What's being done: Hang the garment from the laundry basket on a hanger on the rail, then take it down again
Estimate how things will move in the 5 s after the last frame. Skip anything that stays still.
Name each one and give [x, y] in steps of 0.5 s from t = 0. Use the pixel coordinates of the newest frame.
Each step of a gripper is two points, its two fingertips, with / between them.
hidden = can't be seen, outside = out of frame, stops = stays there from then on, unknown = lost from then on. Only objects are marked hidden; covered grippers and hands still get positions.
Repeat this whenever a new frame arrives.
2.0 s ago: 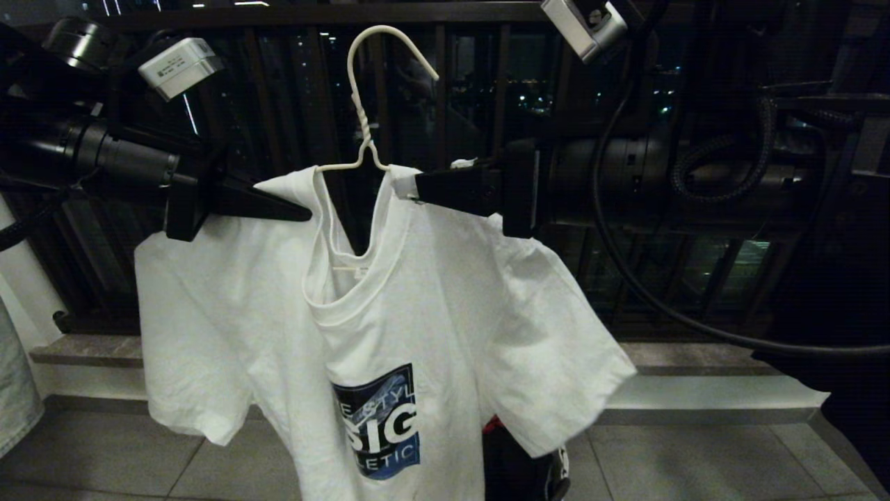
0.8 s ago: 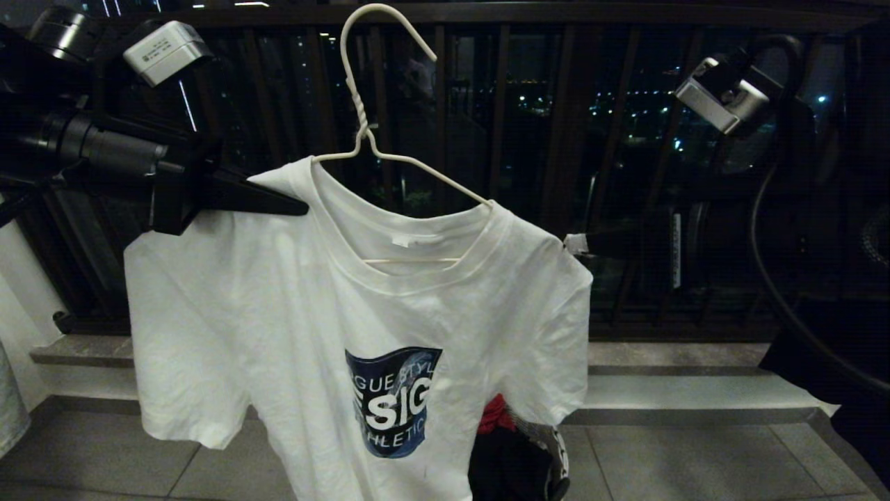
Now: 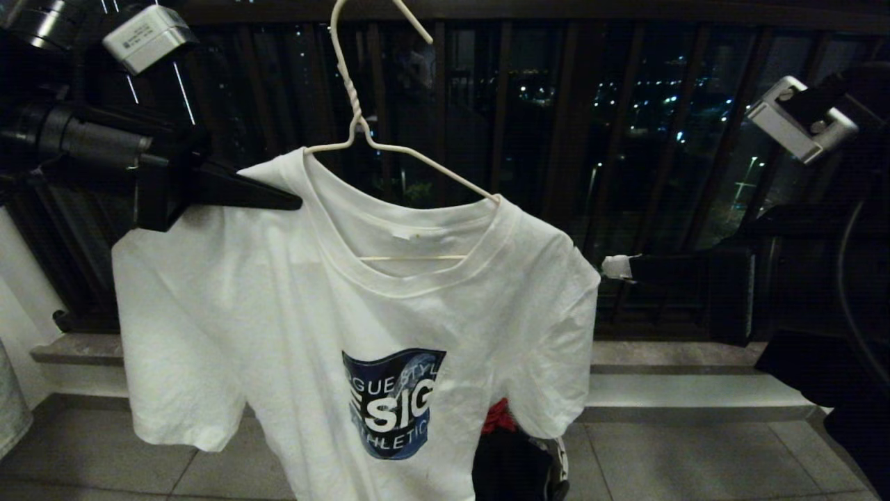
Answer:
white printed T-shirt: [355, 342] [349, 343] [345, 344] [342, 346] [336, 357] [318, 390] [303, 425] [297, 443] [288, 430] [261, 416] [231, 405]
white wire hanger: [360, 153] [360, 157] [360, 159] [358, 159] [354, 173] [342, 223] [315, 261] [300, 278] [297, 265] [248, 258] [185, 256]
robot's left gripper: [302, 196]/[302, 199] [301, 198]/[300, 201] [298, 198]/[298, 201] [298, 199]/[298, 202] [295, 205]/[295, 209] [280, 271]/[279, 276] [227, 329]/[224, 337] [208, 342]/[204, 352] [213, 334]/[210, 341] [167, 338]/[164, 345] [102, 343]/[102, 349]
robot's right gripper: [613, 268]/[614, 267] [624, 269]/[626, 268] [640, 263]/[641, 263] [695, 237]/[696, 237] [712, 227]/[712, 226] [714, 225]/[715, 225] [718, 224]/[718, 223] [727, 221]/[728, 221] [748, 220]/[748, 220] stops

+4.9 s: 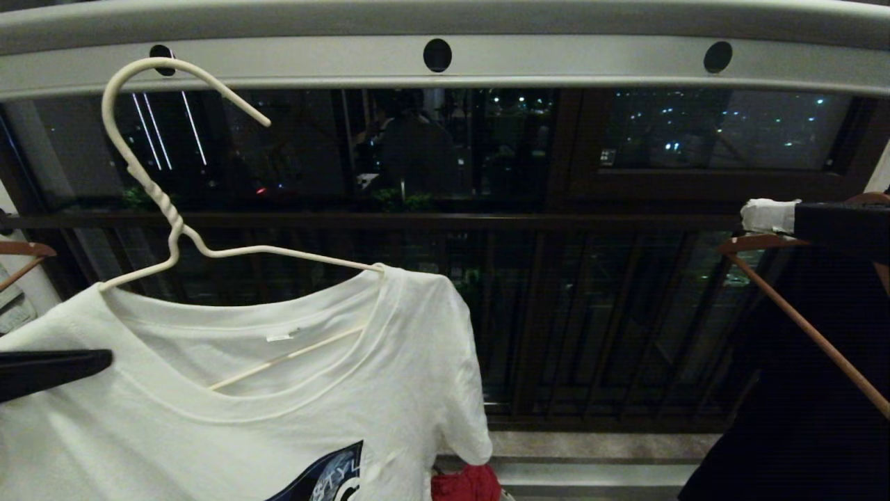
white printed T-shirt: [234, 406] [212, 393] [186, 366] [178, 346] [181, 350] [185, 354] [186, 362] [195, 367] [201, 368] stops
white wire hanger: [192, 256] [139, 246] [94, 210] [86, 171] [116, 175] [146, 178] [166, 192] [182, 203] [191, 207] [195, 208] [200, 209]
robot's left gripper: [109, 341]/[109, 347] [49, 349]/[52, 355] outside/[1, 300] outside [49, 253]/[54, 256] [82, 244]/[88, 247] [109, 257]/[114, 259] [105, 257]/[131, 270] [55, 234]/[109, 252] [22, 265]/[51, 274] outside
robot's right gripper: [743, 220]/[743, 219] [737, 222]/[737, 222] [729, 227]/[729, 227] [728, 228]/[728, 227] [721, 234]/[722, 234] [718, 235]/[719, 234] [718, 235]/[719, 234] [716, 234]/[716, 233] [714, 233]/[715, 233] [695, 240]/[695, 239] [679, 244]/[680, 243]

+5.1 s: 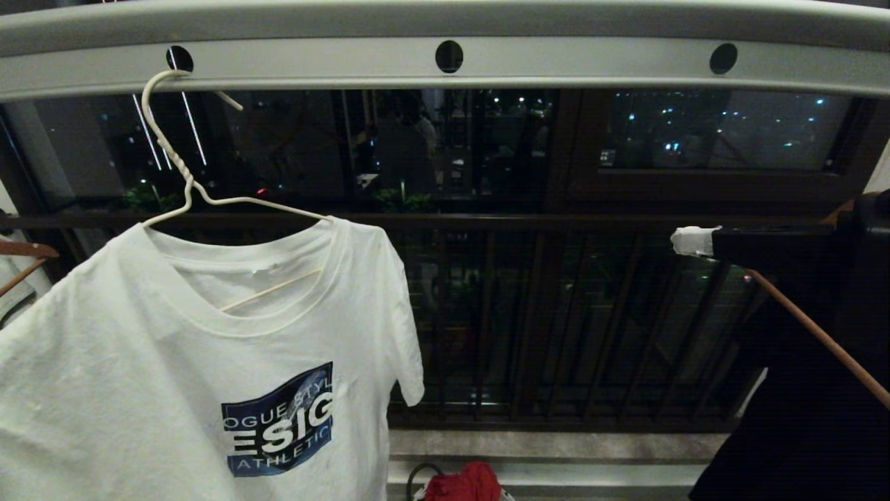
white wire hanger: [200, 209] [203, 205] [193, 205] [190, 205] [197, 206] [204, 209] [182, 212] [162, 215] [156, 216] [163, 216] [166, 219]
robot's left gripper: outside outside outside/[0, 491] outside/[28, 490] [2, 455]/[6, 456] [9, 497]/[13, 497] outside outside outside outside outside
robot's right gripper: [677, 245]/[678, 244] [663, 253]/[664, 252] [658, 258]/[659, 257] [654, 262]/[655, 261] stops

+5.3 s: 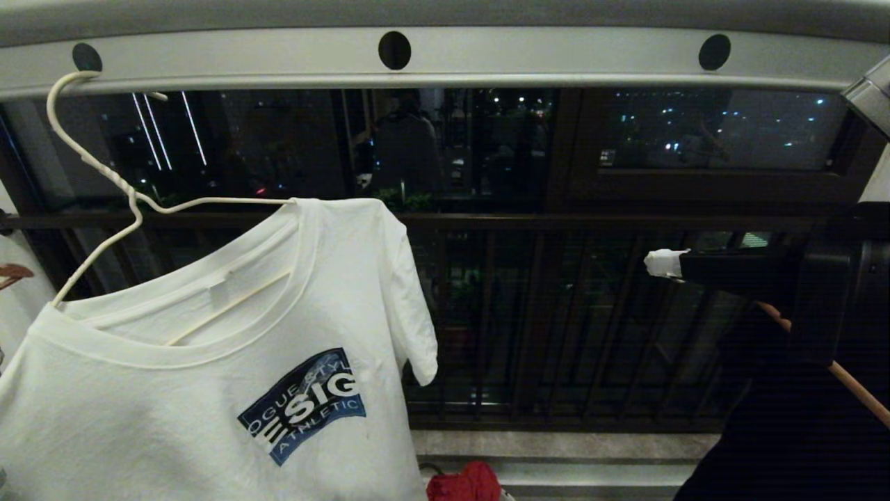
white printed T-shirt: [222, 369] [217, 369] [211, 370] [207, 370] [218, 368] [215, 371] [197, 377] [196, 376] [211, 373] [218, 370] [218, 369]
white wire hanger: [164, 221] [179, 216] [194, 211] [208, 207] [217, 208] [206, 213] [183, 221] [181, 220] [204, 214] [216, 210] [222, 207]
robot's right gripper: [652, 266]/[653, 266] [652, 266]/[653, 266] [653, 266]/[654, 265] [653, 266]/[654, 265] [659, 271]/[660, 270] [799, 320]/[800, 319] outside outside outside outside outside

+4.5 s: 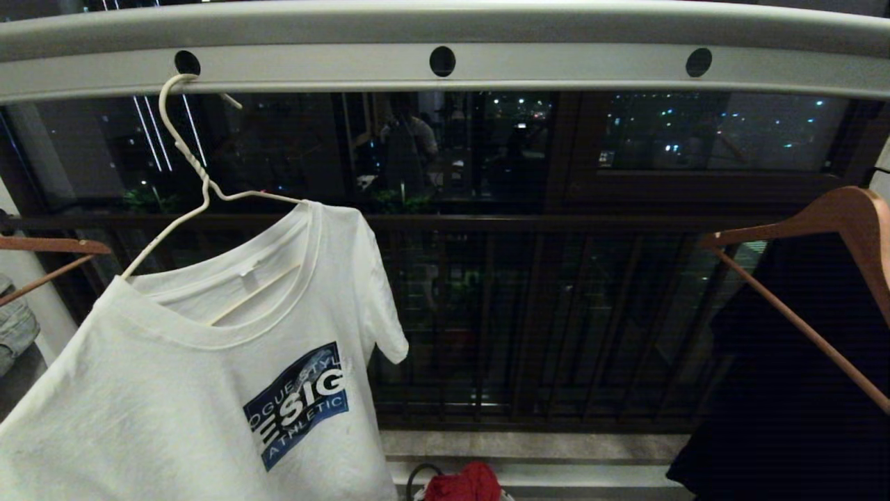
white wire hanger: [217, 210] [222, 208] [210, 213] [207, 213] [203, 213] [209, 210] [216, 209] [214, 211] [197, 216] [194, 216] [202, 213]

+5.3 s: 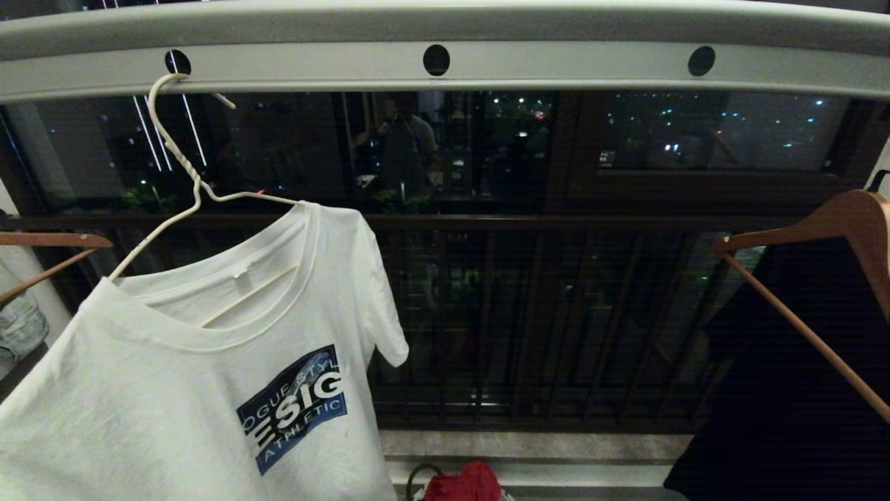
white printed T-shirt: [211, 370] [210, 369] [214, 372] [203, 375] [194, 376] [207, 370] [215, 365] [190, 368] [170, 369] [167, 366] [175, 362]
white wire hanger: [207, 210] [213, 209] [210, 212] [191, 218] [188, 217] [204, 210] [212, 204] [178, 199] [154, 191] [153, 191] [161, 195]
robot's left gripper: outside outside outside [61, 192]/[121, 206] [121, 191]/[195, 198] [169, 198]/[241, 200] [199, 192]/[223, 192] [189, 175]/[193, 175] [169, 157]/[173, 158] [172, 166]/[175, 166] [178, 182]/[181, 183]

